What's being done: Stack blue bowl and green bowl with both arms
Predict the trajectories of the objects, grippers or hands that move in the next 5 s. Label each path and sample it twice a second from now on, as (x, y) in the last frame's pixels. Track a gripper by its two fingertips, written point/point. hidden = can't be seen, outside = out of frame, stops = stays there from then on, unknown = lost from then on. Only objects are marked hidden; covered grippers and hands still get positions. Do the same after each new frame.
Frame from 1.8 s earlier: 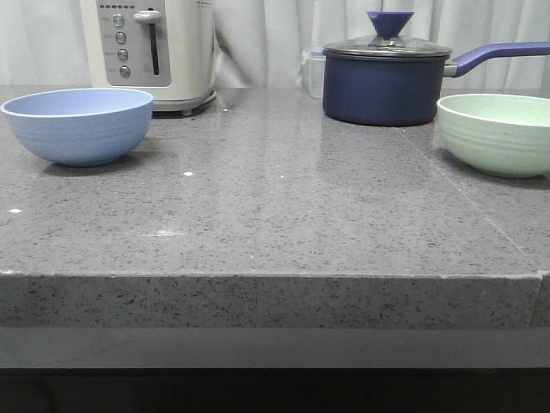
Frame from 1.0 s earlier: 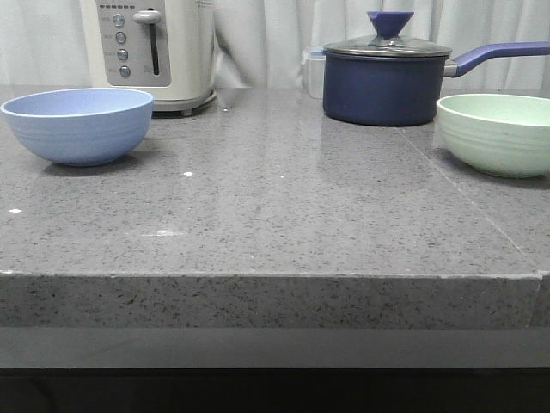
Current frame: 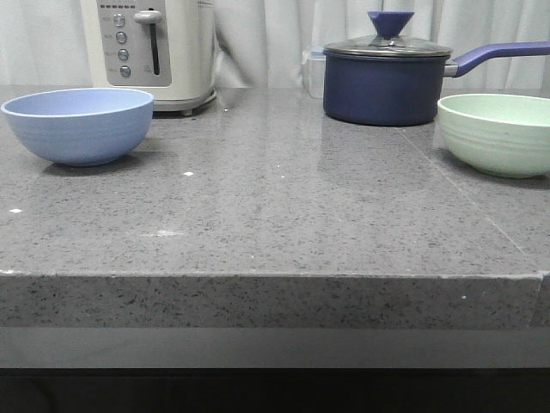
green bowl: (508, 135) (508, 135) (508, 135) (508, 135) (508, 135) (508, 135) (499, 134) (494, 116) (379, 123) (290, 129) (290, 132)
robot's right gripper: outside outside outside outside outside outside (548, 105)/outside outside (402, 48)/(405, 49) (339, 107)/(342, 107) (328, 97)/(353, 101)

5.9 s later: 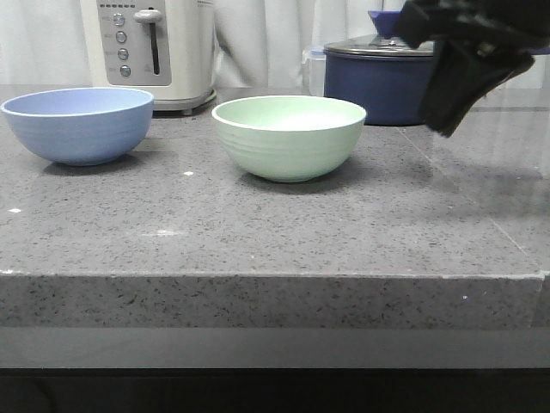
blue bowl: (77, 126) (77, 126) (77, 126) (77, 126) (77, 126) (77, 126) (79, 123) (113, 91) (224, 33) (288, 81) (286, 88)
robot's left gripper: outside outside outside outside outside (2, 100)/(39, 104) (20, 107)/(30, 108) (47, 52)/(50, 52) (189, 2)/(191, 2) (238, 49)/(241, 49) (237, 53)/(240, 53)
robot's right gripper: (431, 99)/(431, 99) (375, 128)/(375, 128) stops

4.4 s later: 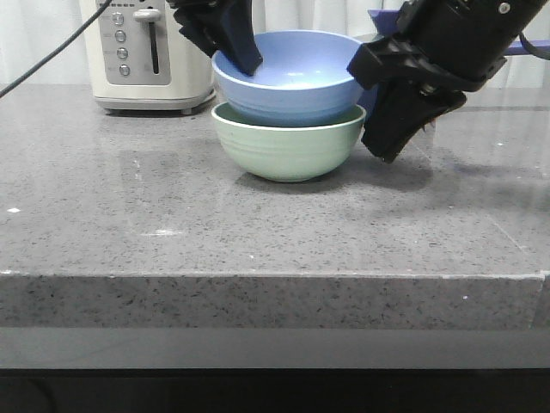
blue bowl: (289, 80) (286, 85) (286, 103) stops
robot's left gripper: (238, 49)/(240, 49) (236, 53)/(239, 53) (230, 53)/(255, 52) outside outside outside outside outside outside outside outside
robot's right gripper: (374, 127)/(374, 127) (374, 127)/(374, 127) (374, 127)/(374, 127) (374, 127)/(374, 127) (374, 127)/(374, 127) (374, 127)/(374, 127) (439, 64)/(439, 64) outside outside outside outside

